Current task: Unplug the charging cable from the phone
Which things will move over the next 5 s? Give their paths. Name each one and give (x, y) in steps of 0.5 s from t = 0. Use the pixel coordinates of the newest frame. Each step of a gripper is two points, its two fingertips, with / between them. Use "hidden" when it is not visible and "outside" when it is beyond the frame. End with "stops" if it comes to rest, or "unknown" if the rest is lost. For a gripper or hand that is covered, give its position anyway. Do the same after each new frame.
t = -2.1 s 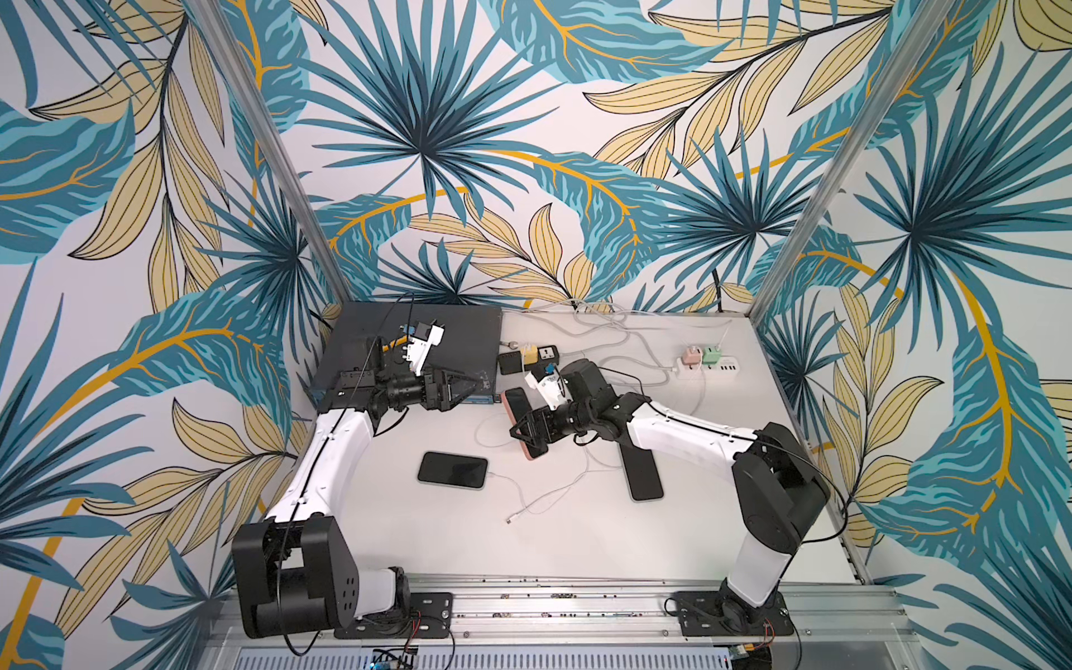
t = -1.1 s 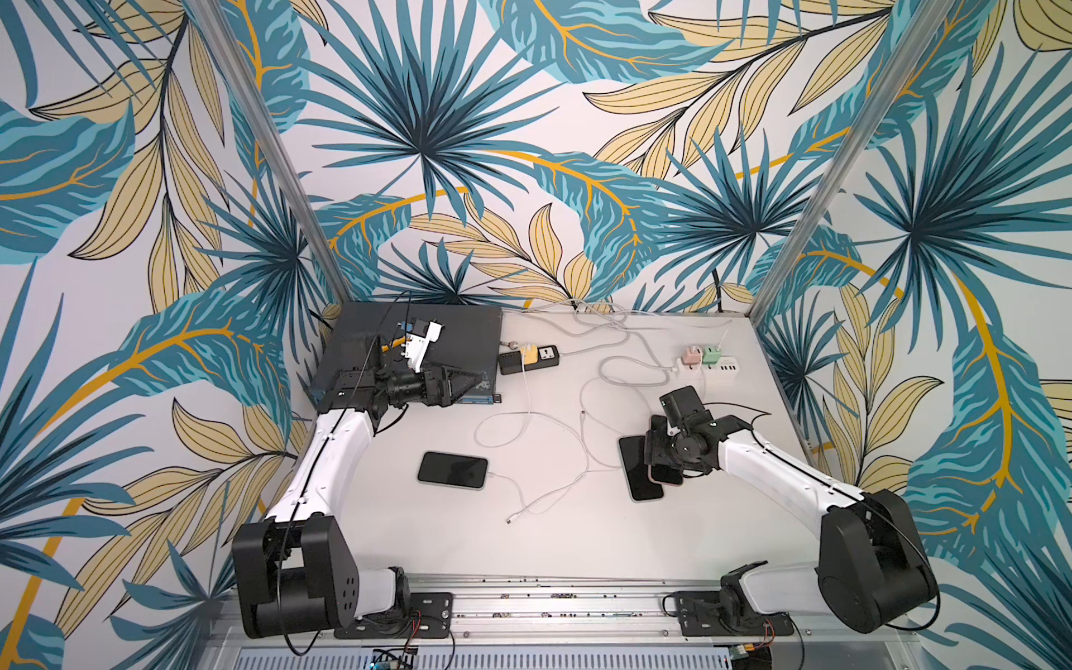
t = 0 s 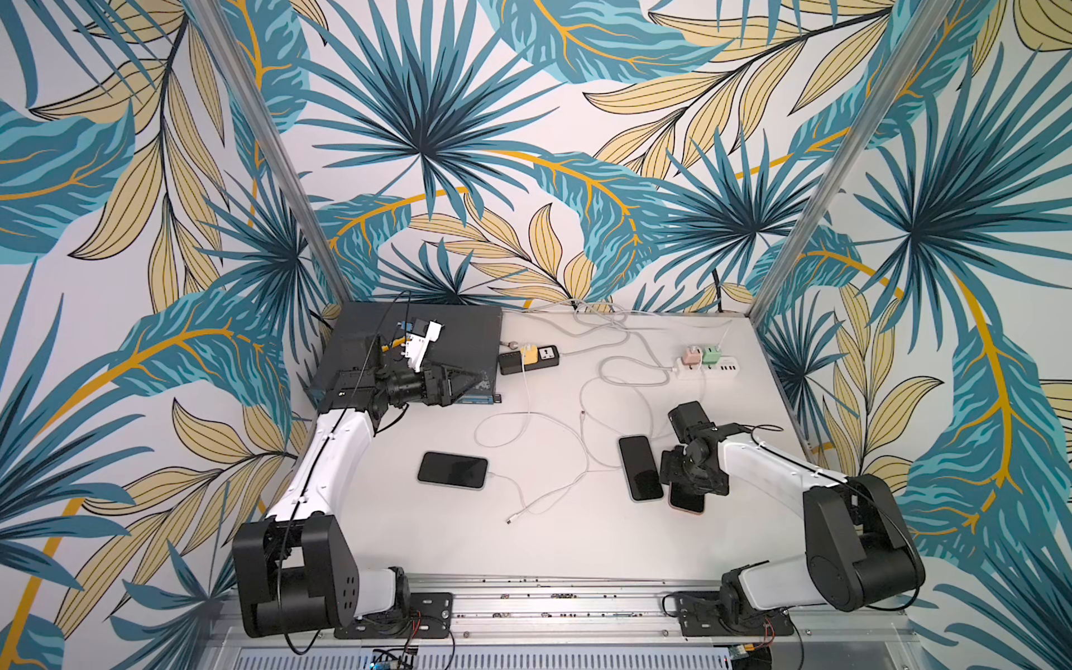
robot's left gripper: (462, 370)/(480, 376) (461, 370)/(480, 377) (458, 370)/(477, 377) (454, 370)/(473, 376) (436, 366)/(458, 370) (397, 360)/(420, 360) stops
robot's right gripper: (668, 478)/(708, 486) (636, 443)/(678, 443) (566, 423)/(603, 411) (506, 439)/(535, 411) (480, 461)/(498, 422) (456, 469)/(470, 430) (450, 483)/(461, 443) (454, 488)/(465, 449) (455, 488)/(464, 452) (455, 486)/(461, 455) (455, 478)/(466, 449)

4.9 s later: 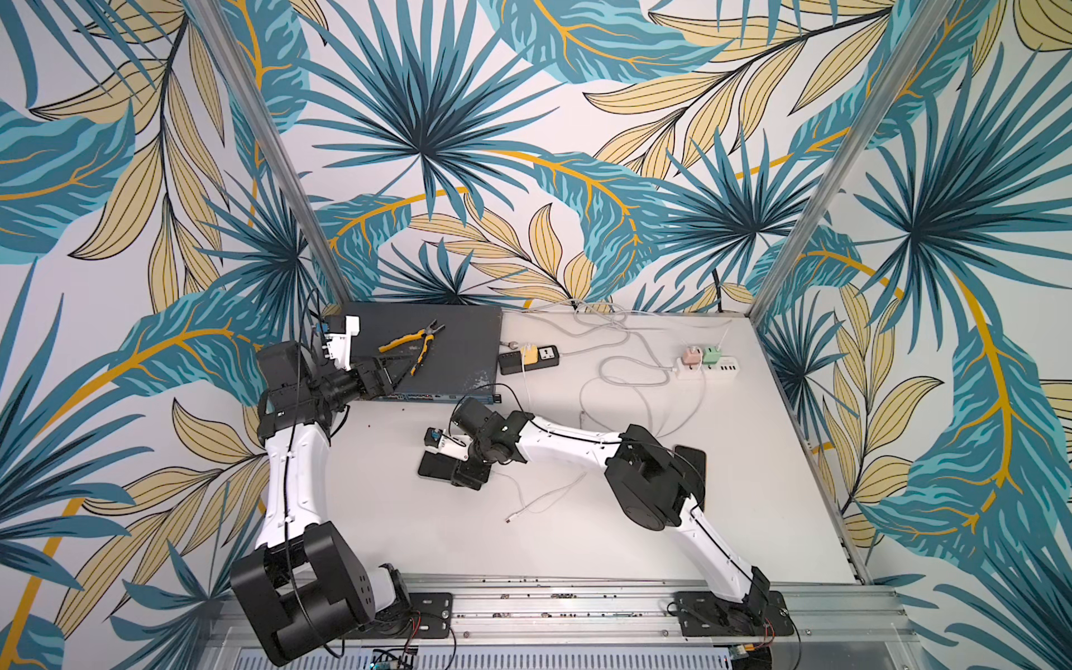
phone with light blue case: (454, 469) (462, 441) (469, 415) (475, 389) (469, 390) stops
white charging cable: (578, 439) (576, 432) (574, 426) stops
robot's left gripper: (393, 358)/(415, 357) (393, 358)/(415, 358) (410, 360)/(432, 364) (433, 366)/(448, 374) (451, 368)/(461, 376) (463, 372)/(469, 380) stops
robot's right gripper: (454, 482)/(463, 452) (451, 449)/(468, 429) (471, 411)/(486, 405) (477, 395)/(484, 392) (471, 399)/(475, 392) (470, 405)/(471, 395) (468, 408)/(470, 396) (469, 409)/(472, 394) (484, 420)/(486, 400) (493, 441)/(496, 424) (496, 443)/(497, 434)

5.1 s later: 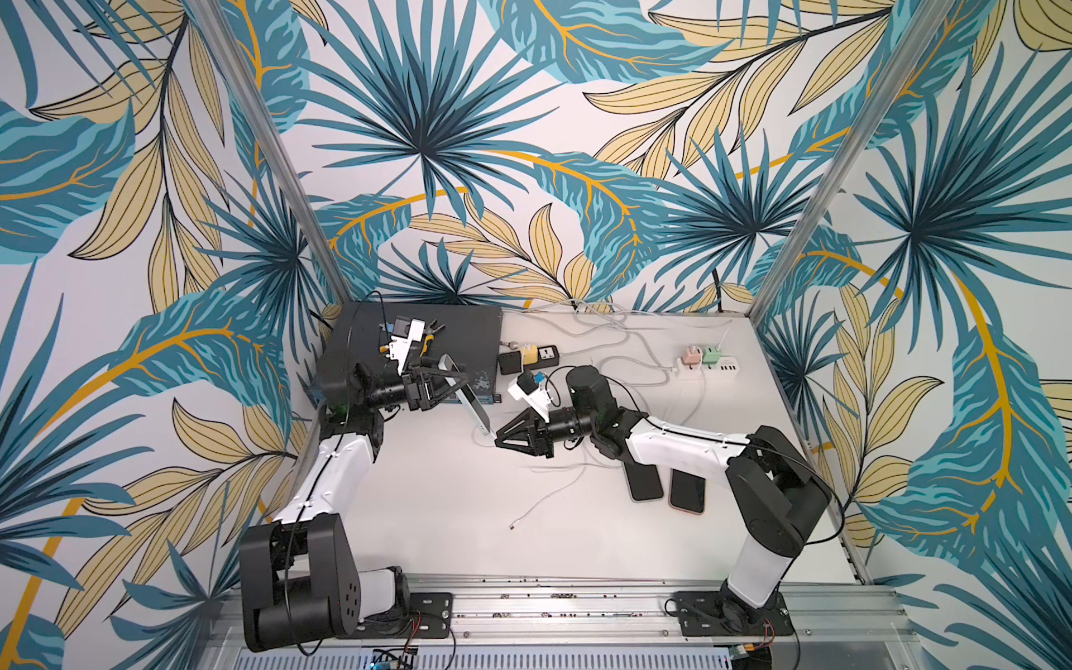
robot's right gripper: (496, 443)/(497, 436) (496, 443)/(496, 440) (496, 445)/(496, 444) (500, 452)/(500, 451) (505, 431)/(506, 431) (511, 430)/(512, 430) (502, 433)/(519, 424) (494, 435)/(507, 413) (480, 418)/(485, 392) (466, 420)/(472, 395) (466, 419)/(469, 400)

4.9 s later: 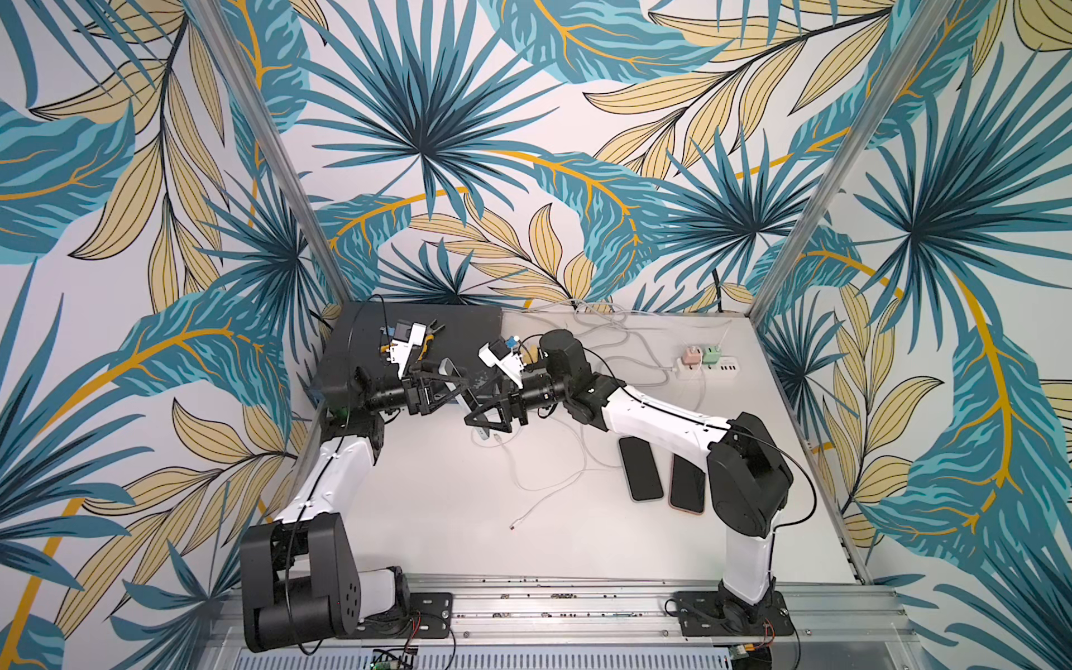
phone with light blue case: (466, 399) (466, 397) (473, 416) (477, 433) (471, 447) (457, 463) (464, 481) (473, 486) stops
robot's left gripper: (466, 372)/(467, 382) (465, 371)/(467, 382) (454, 367)/(459, 380) (436, 361)/(453, 366) (421, 371)/(447, 369) (412, 375)/(440, 370) (412, 375)/(441, 370) (412, 375)/(441, 371) (412, 375)/(441, 371) (410, 372)/(440, 370) (415, 383)/(449, 388)
robot's right gripper: (466, 420)/(469, 400) (466, 419)/(468, 400) (472, 435)/(476, 418) (472, 450)/(485, 434) (461, 460)/(484, 443) (455, 483)/(477, 459) (466, 497)/(486, 470) (473, 503)/(492, 475) (471, 508)/(494, 474) (478, 484)/(508, 453) (584, 395)/(622, 387)

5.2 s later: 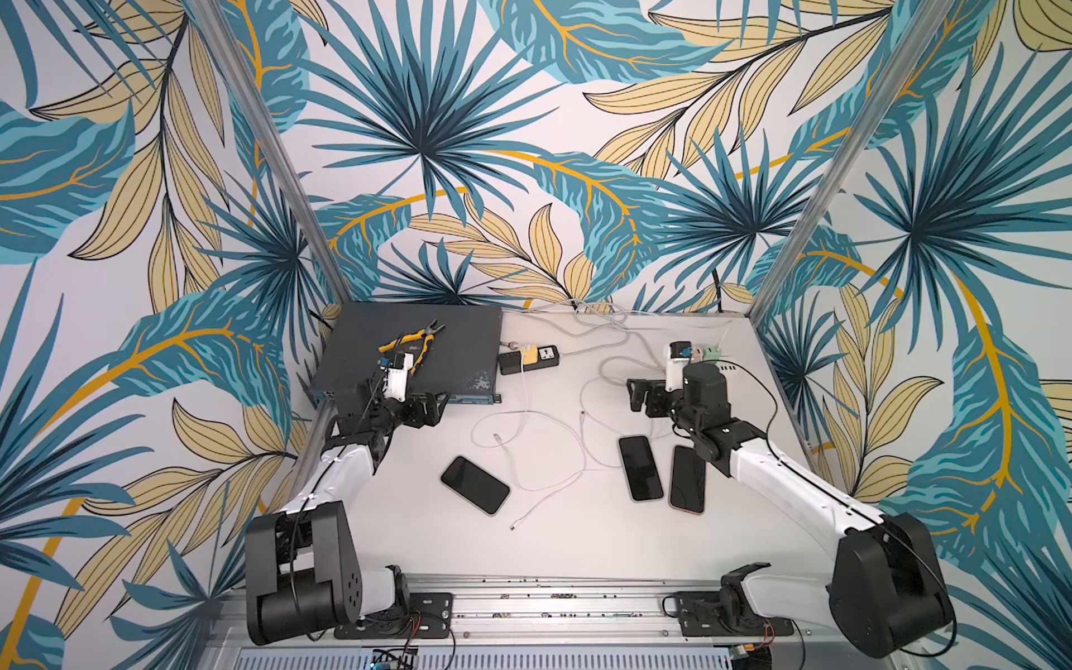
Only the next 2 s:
robot's left gripper: (417, 386)/(451, 392) (414, 404)/(451, 411) (405, 405)/(446, 409) (403, 402)/(444, 406) unknown
robot's right gripper: (627, 383)/(666, 382) (692, 387)/(733, 397) (706, 394)/(750, 403) (704, 400)/(749, 408) unknown

